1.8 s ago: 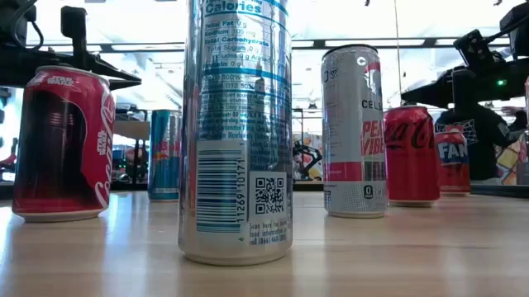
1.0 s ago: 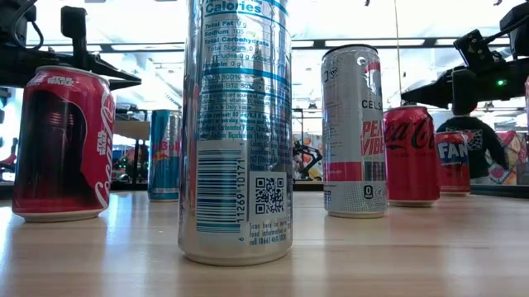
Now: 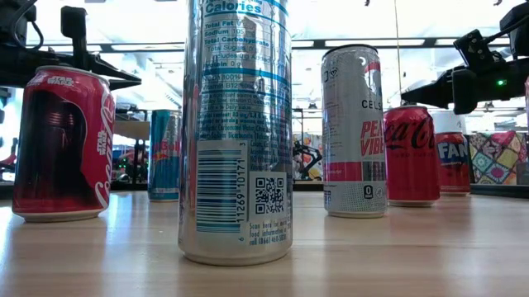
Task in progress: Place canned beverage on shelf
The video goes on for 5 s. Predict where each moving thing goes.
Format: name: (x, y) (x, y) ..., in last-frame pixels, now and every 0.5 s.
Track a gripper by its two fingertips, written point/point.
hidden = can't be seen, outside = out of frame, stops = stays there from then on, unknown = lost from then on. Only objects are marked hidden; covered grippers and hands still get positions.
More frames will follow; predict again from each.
robot's left gripper: (141, 81)/(141, 81) (141, 81)/(141, 81) (141, 81)/(141, 81) (128, 59)/(128, 59) outside outside outside outside outside (132, 3)/(132, 3) outside
robot's right gripper: (399, 111)/(399, 111) (399, 111)/(399, 111) (399, 111)/(399, 111) (398, 111)/(398, 111) (398, 111)/(398, 111) (398, 111)/(398, 111) (399, 114)/(399, 114) (396, 80)/(396, 80) (383, 52)/(383, 52) (383, 60)/(383, 60) (386, 63)/(386, 63)

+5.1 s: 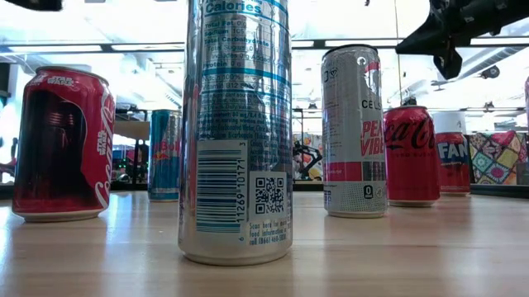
robot's right gripper: (387, 66)/(387, 66) (391, 72)/(391, 72) (391, 72)/(391, 72) (390, 76)/(390, 76) (387, 87)/(387, 87) stops

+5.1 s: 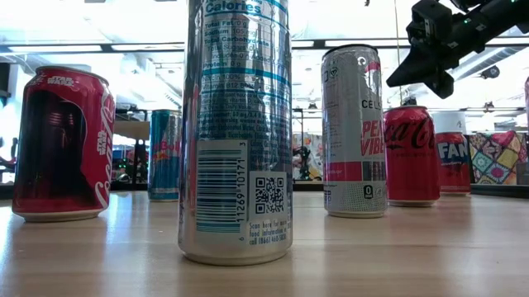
slim silver can with pink stripe: hidden hidden hidden hidden (4, 4) (68, 15) (147, 29) (194, 56) (195, 61) (199, 40) (187, 43)
robot's left gripper: outside outside outside outside outside outside (169, 3)/outside (176, 44)/(186, 38) (184, 48)/(190, 40) (188, 20)/(195, 3) (176, 34)/(184, 22)

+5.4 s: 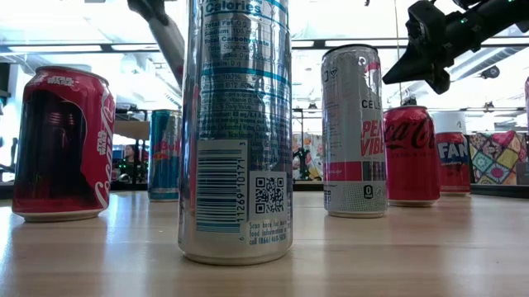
slim silver can with pink stripe: (174, 51) (167, 38) (164, 64) (168, 74) (170, 80) (170, 83) (169, 82) (181, 66) (183, 65) (176, 71) (168, 72)
robot's left gripper: (162, 31)/(163, 22) (150, 22)/(155, 11) (149, 43)/(157, 36) (158, 54)/(164, 50) (164, 60)/(166, 57) (163, 62)/(162, 61) (164, 63)/(163, 61) (179, 35)/(181, 31) (182, 48)/(184, 43) (177, 46)/(180, 40) (167, 52)/(169, 46)

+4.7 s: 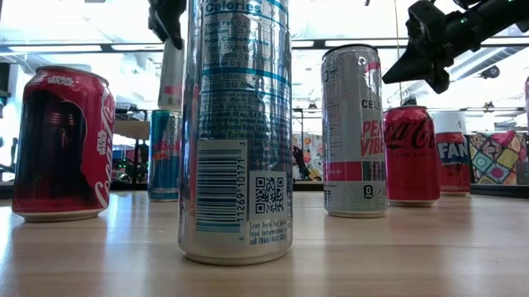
slim silver can with pink stripe: (173, 73) (164, 71) (151, 83) (139, 76) (140, 80) (141, 86) stops
robot's left gripper: (173, 54)/(175, 48) (162, 50)/(165, 44) (147, 60)/(155, 58) (133, 52)/(144, 50) (136, 58)/(147, 56) (136, 65)/(147, 63) (138, 65)/(150, 63) (138, 65)/(150, 63) (134, 57)/(146, 54) (135, 21)/(148, 14) (148, 19)/(156, 11)
robot's right gripper: (381, 82)/(381, 82) (381, 82)/(381, 82) (381, 82)/(381, 82) (382, 83)/(382, 83) (382, 85)/(382, 85) (382, 85)/(382, 85) (382, 85)/(382, 85) (382, 85)/(382, 85) (382, 84)/(382, 84) (359, 67)/(359, 67) (318, 54)/(318, 54)

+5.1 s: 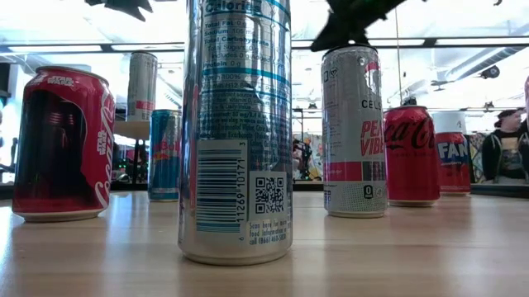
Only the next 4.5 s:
robot's left gripper: (145, 21)/(151, 16) (140, 29)/(140, 29) (129, 51)/(129, 51) (137, 67)/(137, 67) (137, 64)/(137, 64) (132, 68)/(132, 68) (137, 67)/(137, 67) (136, 67)/(136, 67) (129, 70)/(129, 70) (128, 71)/(128, 71)
robot's right gripper: (308, 51)/(308, 51) (275, 63)/(275, 63) (246, 72)/(246, 72) (216, 70)/(216, 70) (197, 79)/(197, 79) (184, 77)/(184, 77) (177, 69)/(177, 69) (172, 77)/(172, 77) (167, 85)/(167, 85) (161, 80)/(161, 80)

